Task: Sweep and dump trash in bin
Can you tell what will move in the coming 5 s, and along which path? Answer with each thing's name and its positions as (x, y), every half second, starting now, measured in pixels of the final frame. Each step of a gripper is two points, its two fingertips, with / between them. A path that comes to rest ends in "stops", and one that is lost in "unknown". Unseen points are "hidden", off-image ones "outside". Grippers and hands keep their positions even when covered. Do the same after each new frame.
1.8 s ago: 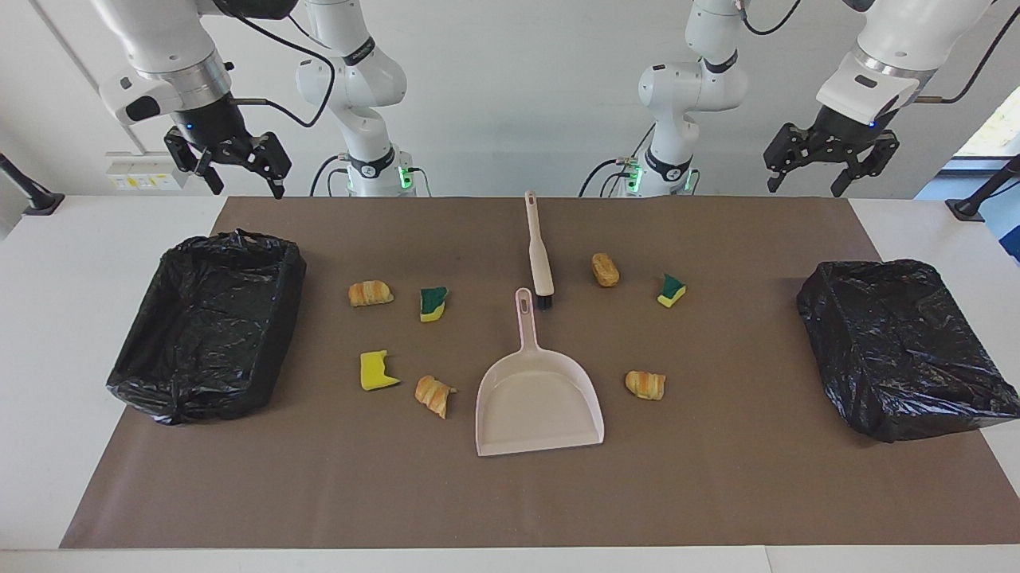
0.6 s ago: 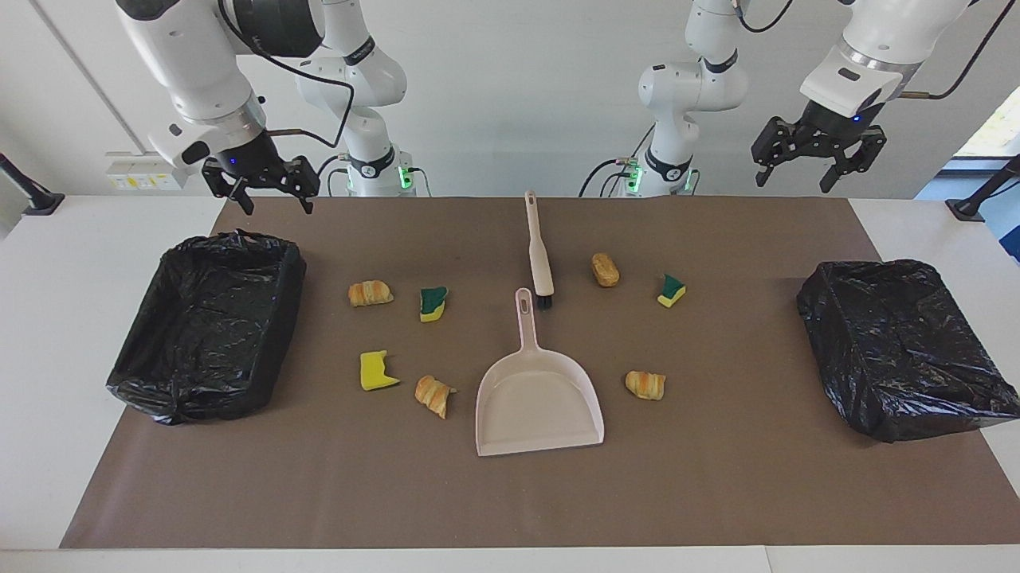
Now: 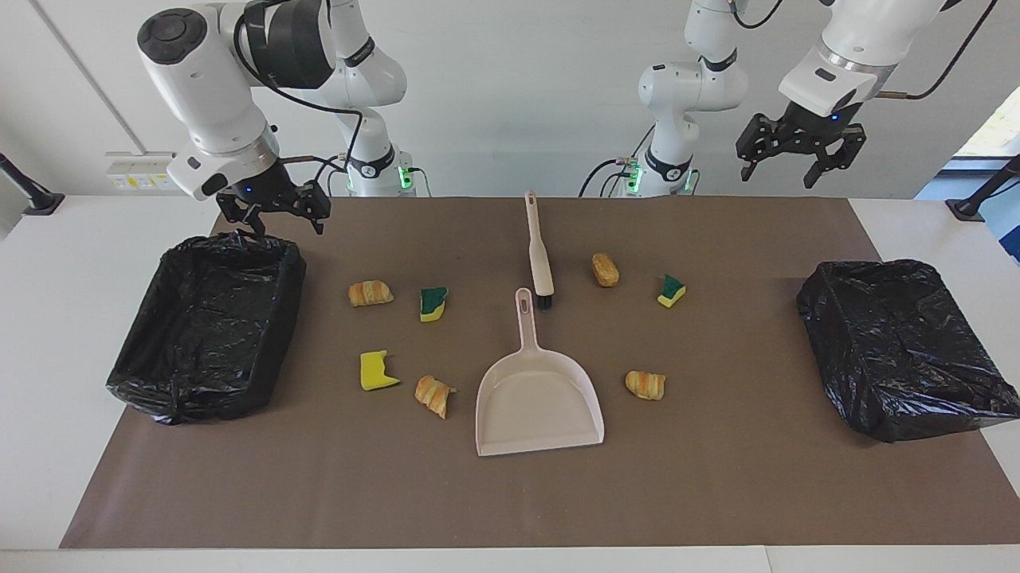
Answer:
pink dustpan: (539, 395) (539, 395) (539, 395) (539, 395) (539, 395) (539, 395) (539, 395) (539, 395) (539, 397) (542, 382) (545, 330)
beige hand brush: (539, 255) (539, 255) (539, 255) (539, 255) (539, 255) hidden hidden (653, 271) (685, 348) (694, 392) (690, 399)
robot's left gripper: (716, 173)/(773, 181) (594, 178)/(642, 184) (541, 198)/(583, 203) (517, 216)/(555, 222) (518, 218)/(550, 222) (534, 221)/(545, 222) (598, 212)/(609, 213) (677, 241)/(689, 245) (712, 312)/(724, 319) (728, 356)/(740, 365) (725, 357)/(735, 367)
robot's right gripper: (285, 250)/(338, 246) (358, 281)/(408, 278) (411, 291)/(460, 293) (469, 316)/(517, 316) (497, 320)/(543, 315) (501, 327)/(545, 317) (505, 331)/(539, 323) (509, 335)/(538, 328) (508, 334)/(523, 331) (488, 319)/(502, 310) (484, 281)/(491, 269)

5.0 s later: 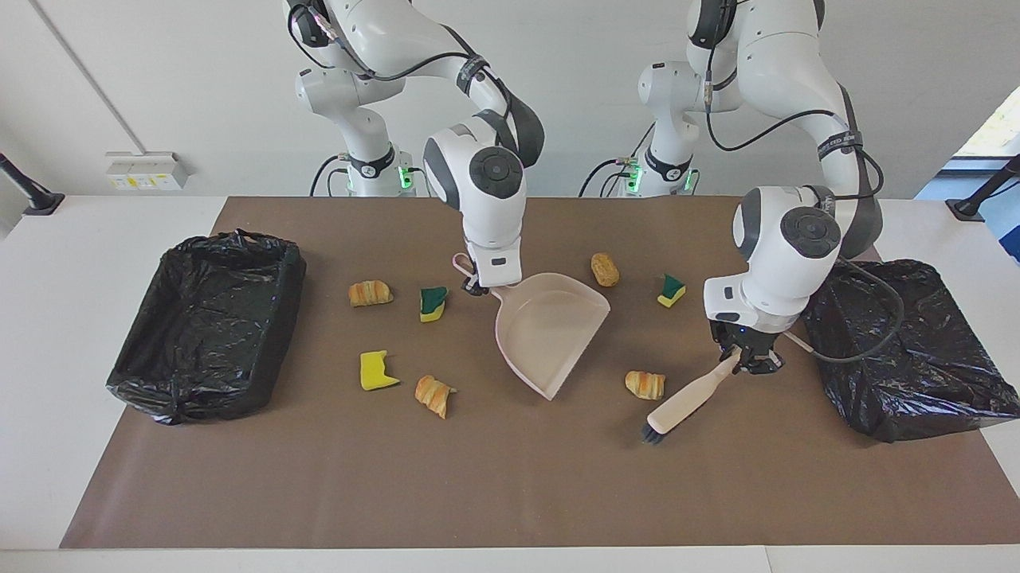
pink dustpan: (545, 325) (540, 290) (548, 267) (543, 268) (540, 272) stops
beige hand brush: (690, 399) (672, 359) (659, 304) (703, 285) (722, 275) (689, 273) (632, 265) (609, 259) (570, 253) (574, 257) (601, 280)
brown oval bread roll: (604, 269) (604, 269) (609, 264) (609, 264) (609, 264) (609, 264) (603, 263) (592, 263) (574, 255) (567, 258) (566, 264)
small green and yellow sponge piece: (671, 290) (671, 290) (671, 290) (669, 291) (668, 291) (653, 292) (615, 293) (594, 292) (556, 288) (540, 283) (535, 281)
striped croissant piece: (645, 384) (634, 366) (609, 326) stops
robot's left gripper: (723, 356)/(734, 365) (709, 322)/(719, 331) (686, 264)/(696, 271) (710, 224)/(722, 228) (724, 226)/(736, 226) (679, 228)/(690, 226) (615, 223)/(626, 222) (587, 215)/(598, 214) (560, 209)/(571, 210) (573, 207)/(584, 209) (634, 250)/(645, 254)
robot's right gripper: (483, 280)/(490, 268) (478, 270)/(484, 259) (491, 254)/(496, 242) (489, 255)/(492, 244) (482, 269)/(483, 257) stops

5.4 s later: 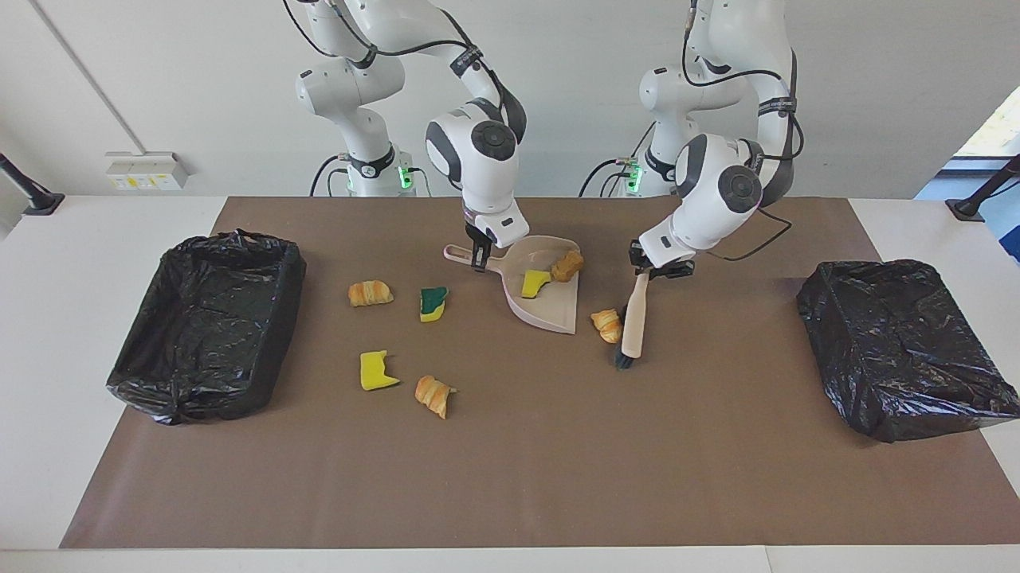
pink dustpan: (535, 280) (537, 283) (537, 283) (534, 288) (509, 293) (455, 293) (294, 290) (182, 290) (178, 295) (176, 302) (170, 301)
beige hand brush: (634, 320) (584, 292) (587, 273) (604, 248) (601, 229) (583, 220) (562, 219) (555, 219) stops
brown oval bread roll: (567, 266) (566, 266) (558, 258) (553, 259) (533, 259) (483, 257) (329, 255) (222, 259) (236, 270) (265, 280) (267, 273)
small green and yellow sponge piece: (535, 283) (536, 285) (526, 278) (520, 279) (494, 283) (439, 284) (281, 279) (174, 279) (186, 288) (204, 298) (210, 304)
striped croissant piece: (607, 325) (556, 300) (545, 294) (539, 298) (514, 302) (459, 304) (298, 303) (190, 306) (210, 317) (249, 332) (253, 334)
robot's left gripper: (640, 272)/(651, 276) (581, 244)/(592, 247) (579, 225)/(590, 226) (599, 195)/(610, 195) (581, 177)/(592, 177) (546, 178)/(556, 178) (543, 181)/(553, 181) (540, 186)/(557, 185) (535, 190)/(572, 193) (604, 205)/(649, 209) (686, 219)/(739, 226)
robot's right gripper: (480, 271)/(482, 259) (481, 276)/(483, 264) (481, 276)/(483, 264) (475, 280)/(477, 268) (422, 288)/(426, 275) (277, 280)/(284, 266) (131, 269)/(141, 255) (85, 275)/(93, 261) (92, 285)/(98, 269) (83, 284)/(89, 268) (89, 274)/(95, 257)

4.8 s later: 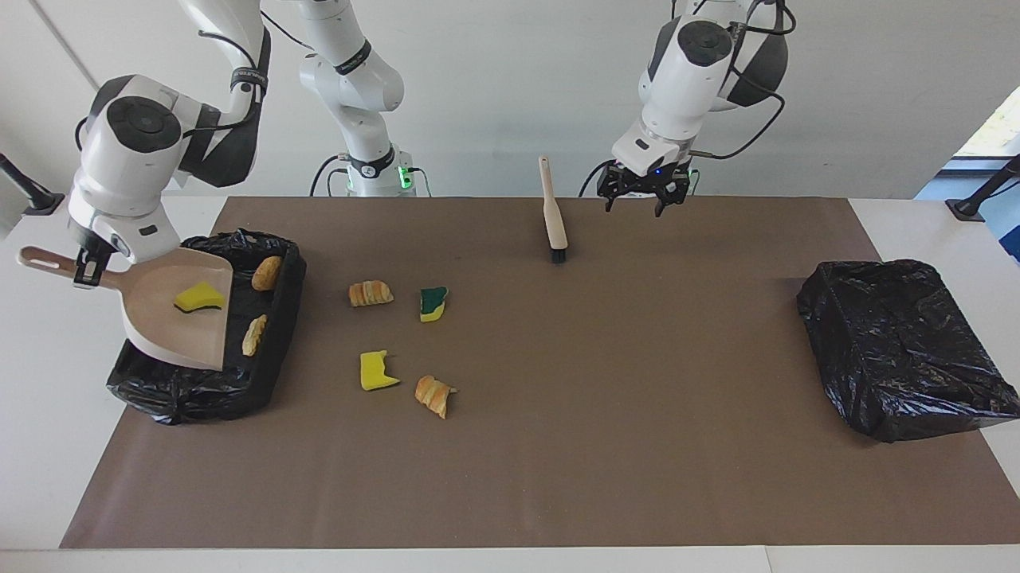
pink dustpan: (169, 302) (171, 299) (163, 267) (324, 293) (410, 314) (511, 336) (559, 359) (563, 366) stops
small green and yellow sponge piece: (199, 298) (232, 316) (226, 339) stops
robot's left gripper: (654, 221)/(704, 228) (734, 194)/(791, 203) (742, 200)/(801, 209) (750, 200)/(809, 209) (766, 202)/(825, 208) stops
robot's right gripper: (84, 279)/(89, 263) (91, 267)/(98, 251) (86, 196)/(103, 184) (261, 216)/(281, 211) (442, 263)/(460, 262) (530, 275)/(546, 274) (557, 297)/(573, 297) (555, 304)/(570, 304) (536, 284)/(578, 284) (537, 197)/(577, 195) (528, 177)/(563, 173)

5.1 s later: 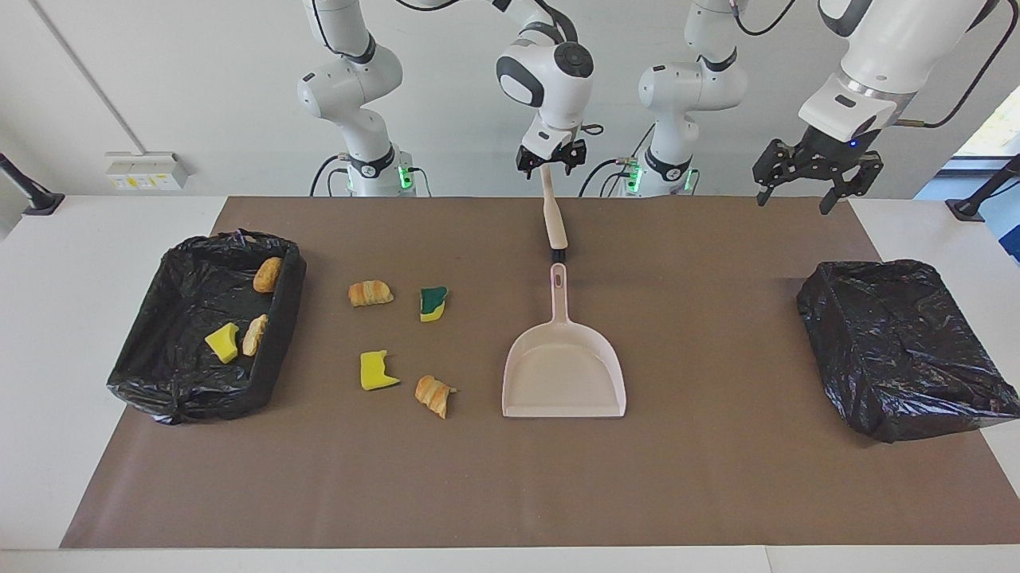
pink dustpan: (563, 366) (563, 366) (563, 366) (563, 366) (563, 366) (563, 366) (563, 366) (562, 368) (567, 367) (580, 364) (601, 356)
beige hand brush: (553, 213) (553, 213) (554, 215) (539, 213) (472, 224) (371, 254) (337, 271) (385, 280) (425, 287) (426, 300) (373, 339)
striped croissant piece: (370, 293) (370, 293) (370, 293) (370, 293) (370, 293) (370, 293) (370, 293) (409, 286) (445, 284) (459, 286) (459, 286)
green-topped yellow sponge piece: (432, 302) (432, 302) (432, 302) (432, 302) (432, 302) (432, 302) (432, 302) (439, 305) (456, 310) (473, 314) (473, 314)
robot's left gripper: (766, 201)/(825, 208) (761, 200)/(820, 207) (762, 201)/(821, 208) (760, 207)/(818, 215) (678, 258)/(730, 268) (565, 295)/(611, 298) (545, 305)/(588, 307) (549, 305)/(577, 307) (577, 310)/(591, 313) (624, 304)/(637, 311) (649, 316)/(658, 326)
robot's right gripper: (525, 177)/(560, 174) (525, 180)/(560, 176) (538, 182)/(550, 180) (536, 182)/(546, 181) (475, 174)/(487, 173) (356, 208)/(369, 208) (324, 227)/(336, 227) (375, 235)/(386, 234) (425, 244)/(435, 242) (403, 240)/(415, 240) (344, 292)/(357, 291)

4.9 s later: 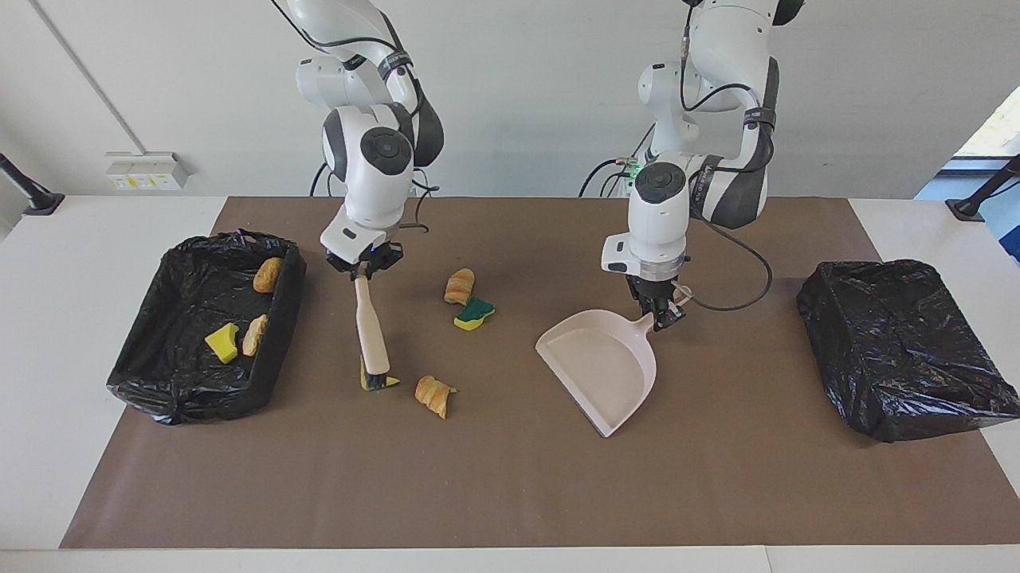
pink dustpan: (604, 361) (588, 337) (567, 296) (567, 291) (567, 291) (569, 290) (569, 288) (569, 288) (574, 291) (585, 316) (589, 328)
beige hand brush: (370, 331) (385, 371) (467, 329) (463, 296) (427, 278) (438, 273) (478, 268) (489, 266) (484, 268) (447, 317) (435, 345)
striped croissant piece: (459, 286) (459, 286) (459, 286) (456, 277) (462, 274) (469, 274) (499, 269) (508, 269) (566, 277) (590, 299) (594, 310)
green-topped yellow sponge piece: (473, 314) (473, 313) (493, 301) (507, 288) (505, 288) (505, 288) (528, 288) (535, 288) (564, 304) (587, 333) (594, 346)
yellow notched sponge piece: (376, 371) (380, 371) (467, 329) (479, 299) (455, 296) (457, 286) (501, 281) (513, 280) (543, 294) (562, 325) (568, 338)
pointed striped croissant piece: (433, 395) (434, 395) (499, 374) stops
robot's left gripper: (650, 318)/(660, 327) (642, 303)/(649, 313) (622, 271)/(626, 281) (622, 268)/(626, 278) (622, 267)/(627, 277) (623, 266)/(627, 275) (623, 263)/(627, 273) (623, 263)/(627, 273) (626, 264)/(631, 274) (637, 280)/(645, 290) (648, 299)/(657, 309)
robot's right gripper: (355, 276)/(368, 275) (361, 317)/(373, 315) (443, 276)/(454, 273) (443, 243)/(454, 241) (412, 225)/(424, 224) (428, 223)/(438, 223) (473, 219)/(483, 217) (508, 216)/(518, 214) (492, 210)/(503, 207) (421, 257)/(433, 253) (408, 322)/(418, 315)

